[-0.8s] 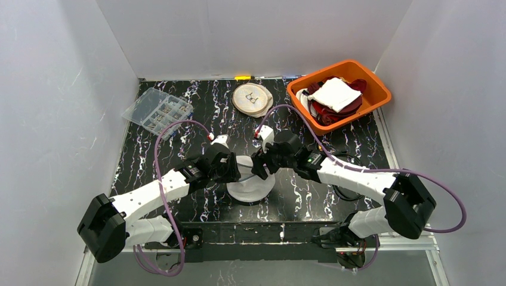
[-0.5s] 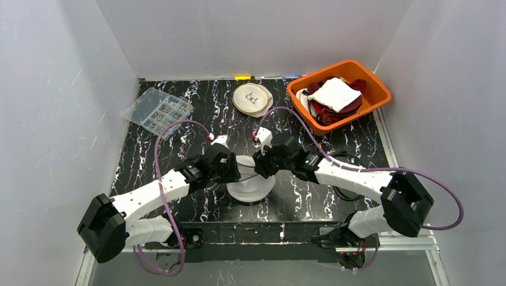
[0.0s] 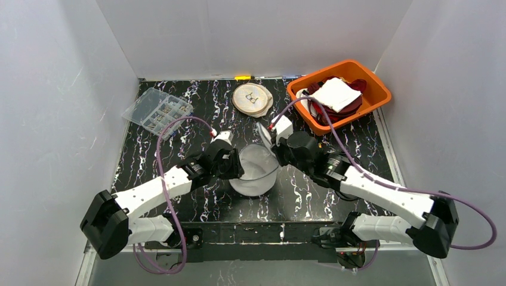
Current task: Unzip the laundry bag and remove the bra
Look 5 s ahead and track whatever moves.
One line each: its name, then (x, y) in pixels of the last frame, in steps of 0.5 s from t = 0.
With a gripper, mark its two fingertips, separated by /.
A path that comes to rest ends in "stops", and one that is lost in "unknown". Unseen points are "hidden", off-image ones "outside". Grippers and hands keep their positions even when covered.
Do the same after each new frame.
white mesh laundry bag: (255, 167) (267, 158) (269, 157) (265, 162) (263, 166) (263, 165) (263, 164) (265, 163) (266, 155) (260, 158) (257, 159)
robot's left gripper: (236, 171)/(243, 171) (258, 161)/(261, 161) (242, 163)/(259, 160) (232, 170)/(251, 166) (229, 169)/(250, 163) (245, 152)/(265, 150) (260, 163)/(275, 163) (272, 161)/(273, 161) (267, 151)/(267, 151) (255, 159)/(256, 159) (253, 162)/(254, 161)
robot's right gripper: (272, 148)/(272, 148) (278, 152)/(278, 152) (277, 160)/(277, 160) (265, 167)/(272, 160) (261, 164)/(278, 152) (286, 157)/(306, 156) (293, 154)/(312, 156) (297, 154)/(317, 157) (300, 154)/(319, 156) (286, 163)/(303, 165) (278, 156)/(289, 162)

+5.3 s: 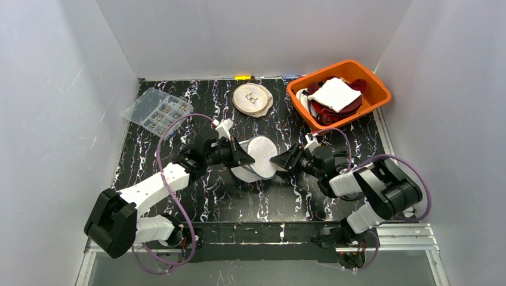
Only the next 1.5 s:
robot's left gripper: (254, 160)/(255, 160) (248, 160)/(249, 160) (247, 165)/(248, 165) (244, 168)/(245, 168)
robot's right gripper: (271, 158)/(277, 162) (276, 154)/(276, 154) (281, 166)/(281, 166) (278, 171)/(278, 171)

